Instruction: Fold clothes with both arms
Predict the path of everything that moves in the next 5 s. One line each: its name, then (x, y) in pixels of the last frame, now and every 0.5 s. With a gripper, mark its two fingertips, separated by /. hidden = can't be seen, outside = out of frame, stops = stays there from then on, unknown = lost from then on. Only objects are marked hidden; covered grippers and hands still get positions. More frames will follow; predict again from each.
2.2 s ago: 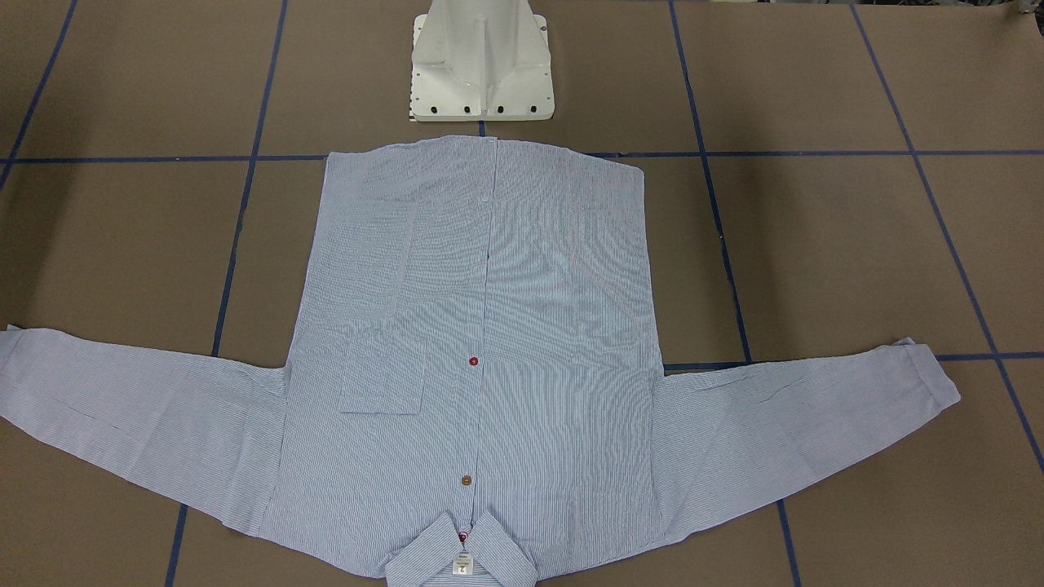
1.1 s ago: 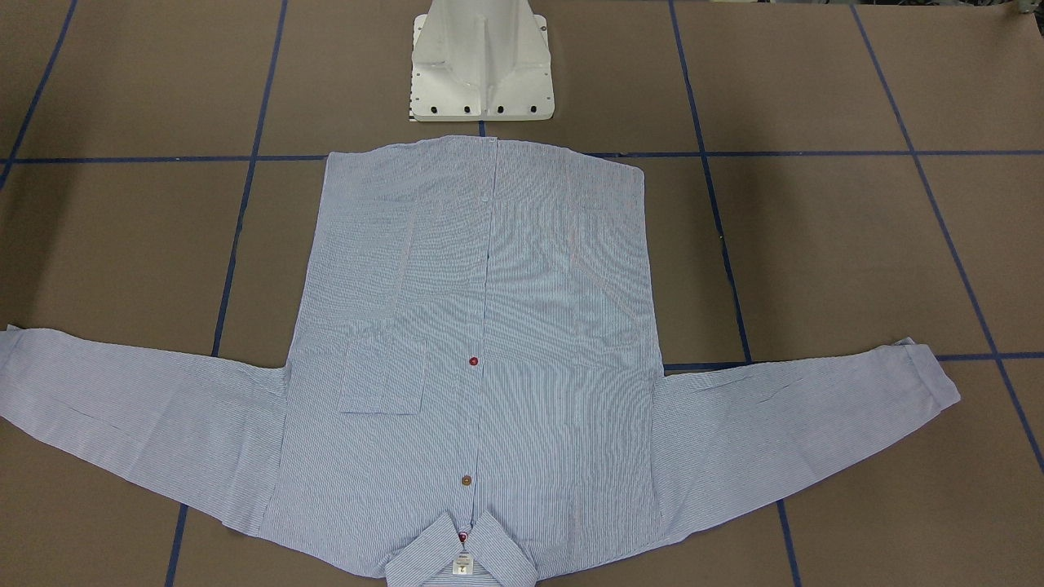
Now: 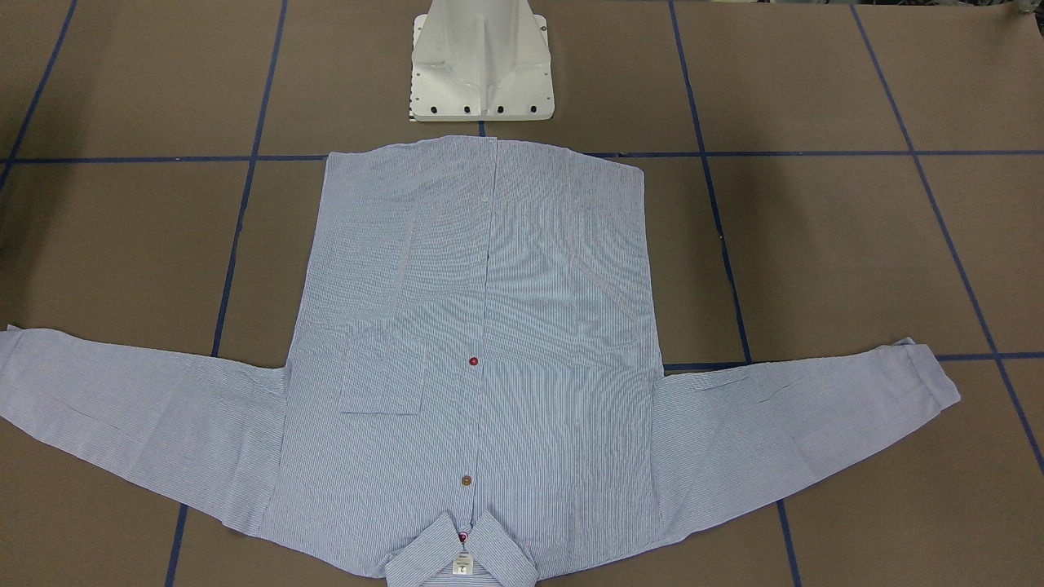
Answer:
robot's right gripper: outside outside (5, 320)/outside (16, 330)/outside (17, 336)/outside (21, 336)/outside (16, 336)/outside (5, 339)/(4, 339) (12, 341)/(11, 341) (62, 343)/(61, 343) (204, 347)/(204, 347)

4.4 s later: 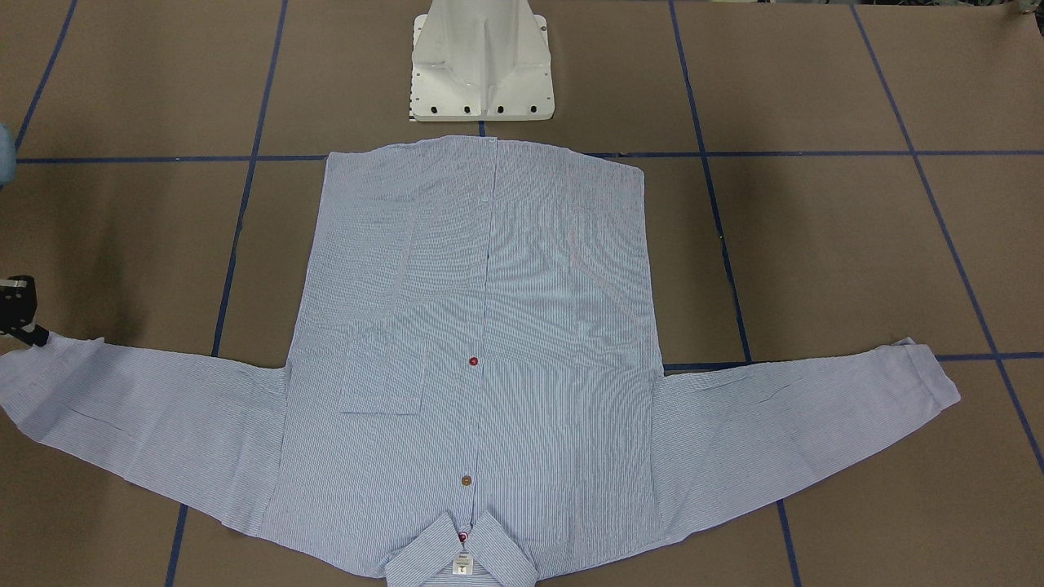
light blue striped shirt: (473, 377) (490, 377) (506, 377) (510, 376) stops
robot's right gripper: (42, 341)/(41, 341) (176, 349)/(176, 349) (325, 333)/(324, 333) (472, 329)/(471, 329) (555, 335)/(555, 336) (559, 347)/(558, 347) (608, 358)/(590, 365) (630, 344)/(573, 365) (562, 379)/(496, 394) (431, 442)/(360, 444) (345, 480)/(273, 478)

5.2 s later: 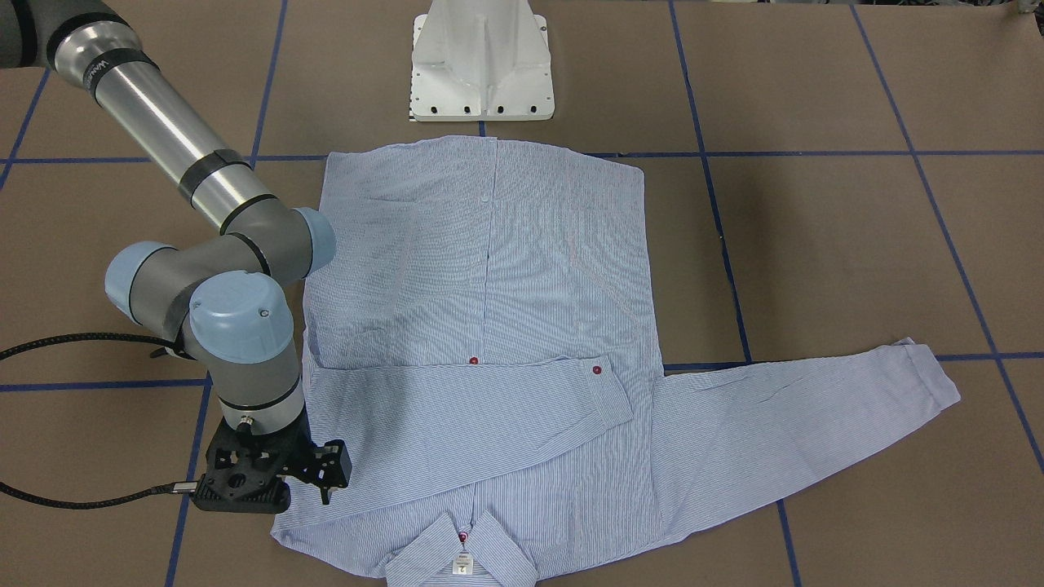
light blue striped shirt: (517, 373) (517, 373) (517, 373) (513, 375) (506, 379) (495, 381) stops
robot's left gripper: outside outside outside outside outside outside outside outside/(1020, 303) (1001, 323)/(948, 330) (956, 349)/(913, 360) (937, 362)/(900, 371)
robot's right gripper: (327, 497)/(256, 494) (311, 509)/(244, 505) (298, 514)/(258, 512) (291, 517)/(267, 516) (266, 524)/(265, 524) (229, 528)/(228, 528) (246, 529)/(217, 530) (262, 487)/(184, 494) (234, 340)/(152, 348) (184, 253)/(95, 267) (164, 244)/(76, 260)

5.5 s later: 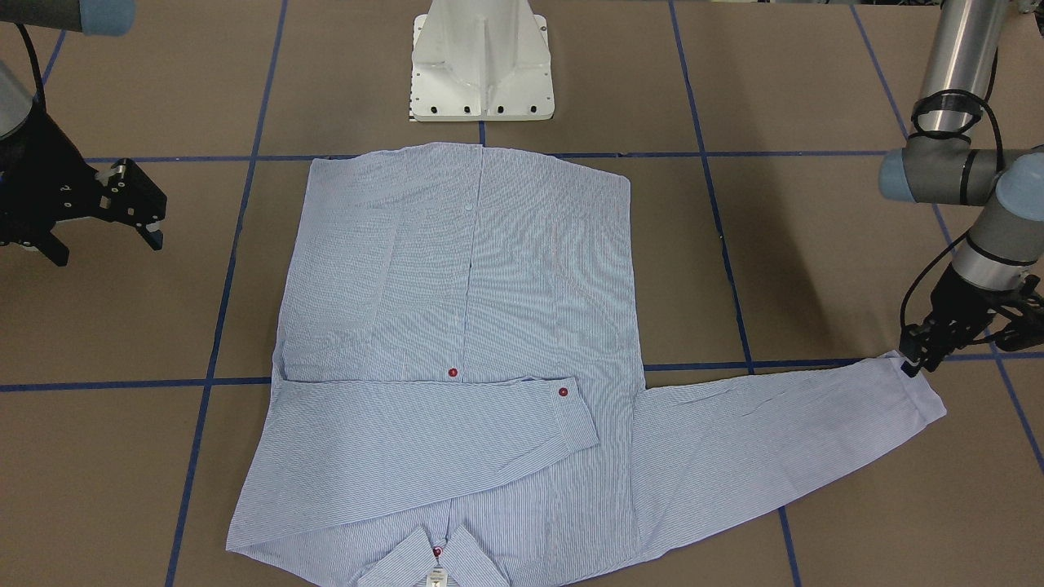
light blue striped shirt: (493, 382) (493, 382) (493, 382) (494, 382) (489, 381) (482, 380) (473, 378) (463, 375) (458, 372) stops
robot's left gripper: (926, 368)/(904, 374) (923, 370)/(907, 374) (919, 370)/(907, 374) (907, 373)/(907, 373) (884, 369)/(884, 369) (804, 376)/(804, 377) (649, 363)/(649, 363) (513, 355)/(512, 355) (465, 336)/(465, 336) (444, 322)/(444, 322) (423, 340)/(423, 341)
robot's right gripper: (158, 245)/(71, 260) (158, 245)/(71, 259) (159, 244)/(71, 259) (157, 243)/(69, 258) (151, 241)/(67, 253) (166, 229)/(89, 239) (162, 211)/(88, 219) (152, 208)/(80, 216) stops

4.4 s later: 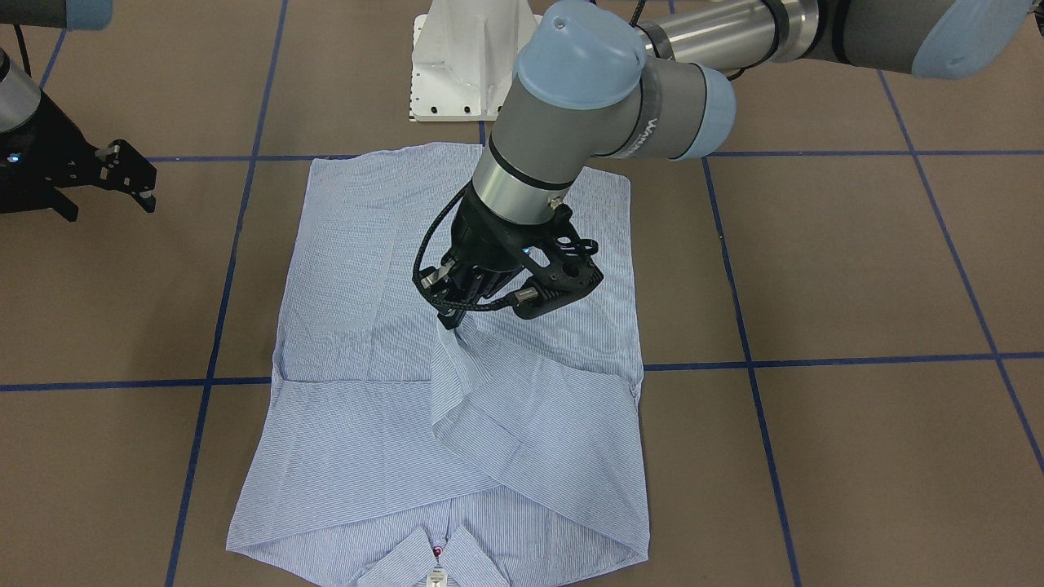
robot's left gripper: (449, 323)/(448, 323) (429, 336)/(429, 336) (394, 332)/(394, 332) (375, 313)/(374, 313) (402, 296)/(356, 299) (477, 275)/(418, 274) (564, 228)/(506, 223) (581, 219)/(524, 214) stops
robot's right gripper: (151, 208)/(80, 216) (152, 209)/(80, 217) (152, 209)/(80, 217) (153, 209)/(81, 217) (159, 208)/(87, 217) (244, 206)/(179, 214) (324, 190)/(268, 194) (331, 179)/(278, 179) (340, 171)/(289, 170) (343, 167)/(298, 166) (338, 168)/(302, 167)

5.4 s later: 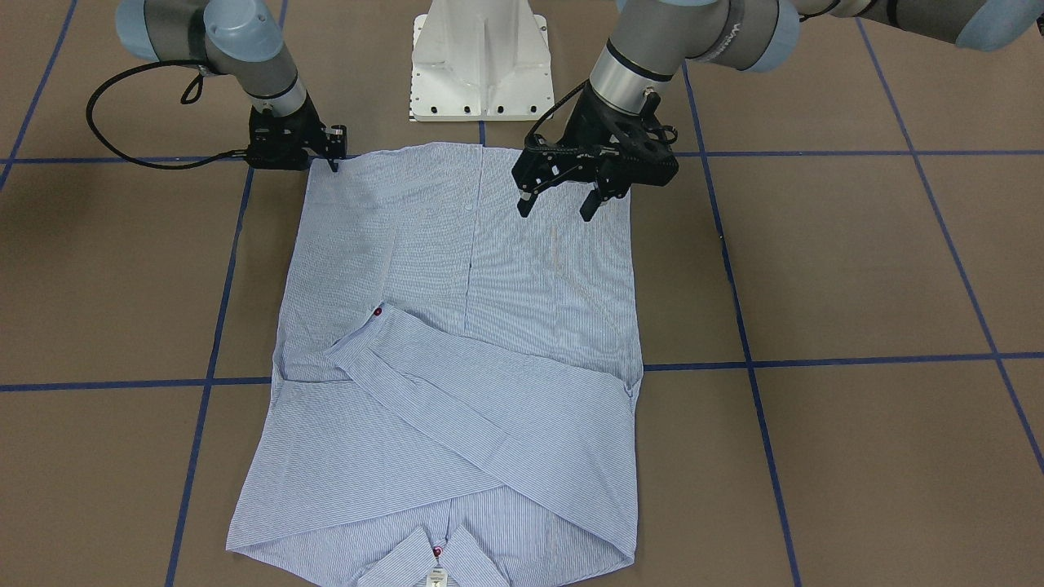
robot's left gripper: (581, 219)/(523, 214) (580, 218)/(523, 213) (581, 218)/(523, 213) (581, 218)/(524, 213) (582, 219)/(525, 214) (595, 218)/(539, 216) (623, 195)/(572, 198) (636, 186)/(591, 193) (639, 191)/(597, 195) stops
robot's right gripper: (335, 168)/(302, 167) (333, 167)/(305, 167) (331, 168)/(304, 167) (327, 167)/(310, 167) (321, 165)/(320, 165) (328, 160)/(327, 160) (332, 156)/(332, 156) stops

